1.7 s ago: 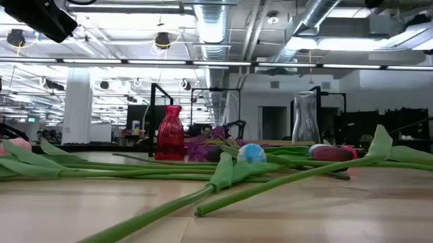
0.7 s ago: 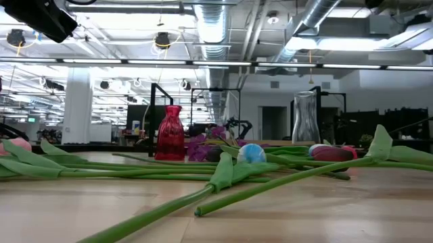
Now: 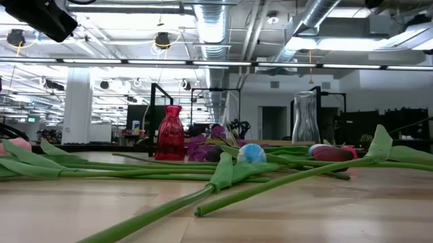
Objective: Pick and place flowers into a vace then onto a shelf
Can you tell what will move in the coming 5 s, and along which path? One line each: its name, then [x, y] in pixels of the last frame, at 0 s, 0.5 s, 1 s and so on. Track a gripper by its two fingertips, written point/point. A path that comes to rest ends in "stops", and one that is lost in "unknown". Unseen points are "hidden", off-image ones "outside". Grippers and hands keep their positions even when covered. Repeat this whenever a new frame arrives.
orange-yellow tulip: [359, 166] [359, 166] [359, 166] [359, 166] [359, 166] [359, 166] [351, 166] [338, 167] [342, 165] [342, 97] [342, 30]
robot's left gripper: [66, 35]/[66, 35] [97, 7]/[97, 7] outside outside outside outside outside outside outside outside outside
robot's right gripper: outside outside outside outside outside [415, 71]/[398, 83] outside/[421, 147] outside outside [423, 153]/[422, 153] [366, 38]/[365, 38]

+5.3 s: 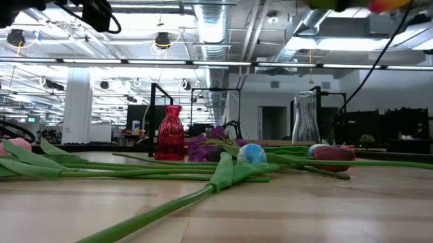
orange-yellow tulip: [335, 2] [298, 2] [301, 1] [302, 1] [303, 1] [281, 3] [224, 9] [204, 9] [225, 43] [189, 20] [167, 9]
robot's left gripper: outside outside outside outside outside outside outside outside [218, 45]/[218, 45] [197, 3]/[197, 3] outside
robot's right gripper: [339, 11]/[339, 11] [290, 6]/[290, 6] outside outside outside outside outside outside outside outside outside

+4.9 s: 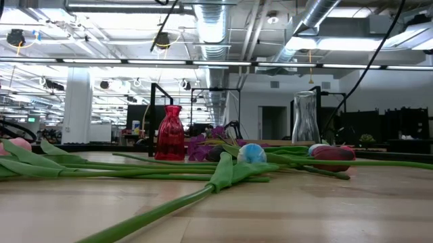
orange-yellow tulip: [173, 9] [143, 7] hidden hidden [196, 11] [195, 12] [194, 12] [225, 8] hidden hidden hidden

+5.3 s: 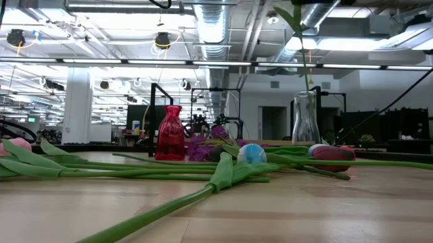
orange-yellow tulip: [300, 34] [307, 53] [311, 65] [311, 77] [309, 84] stops
black tulip: [311, 160] [311, 160] [311, 160] [311, 160] [311, 160] [311, 160] [311, 160] [311, 160] [311, 160] [308, 161] [303, 163]
clear glass vase: [306, 123] [316, 123] [329, 124] stops
robot's right gripper: [293, 2]/[293, 2] [299, 26]/[299, 26] [299, 27]/[301, 29] [310, 41]/[312, 44] [332, 32]/[327, 42] [368, 37]/[359, 50] [365, 91]/[362, 99] [340, 131]/[341, 134] [341, 134]/[340, 136] [349, 158]/[345, 158] [343, 174]/[339, 171]

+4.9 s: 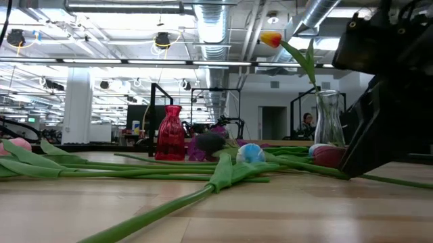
black tulip: [304, 163] [298, 164] [298, 164] [298, 164] [293, 154] [272, 101] [251, 48] hidden hidden [265, 5] [248, 9]
robot's right gripper: [344, 173]/[340, 171] [344, 168]/[337, 165] [346, 168]/[341, 163] [345, 174]/[342, 168] [344, 178]/[342, 175] [342, 175]/[342, 174] [306, 82]/[306, 82] outside outside outside outside

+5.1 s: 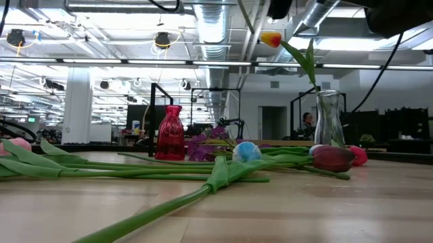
black tulip: [244, 9] [237, 13] [235, 13] [232, 15] [223, 18] [210, 24] [195, 32] [186, 44] [193, 49] [202, 47] [202, 47]

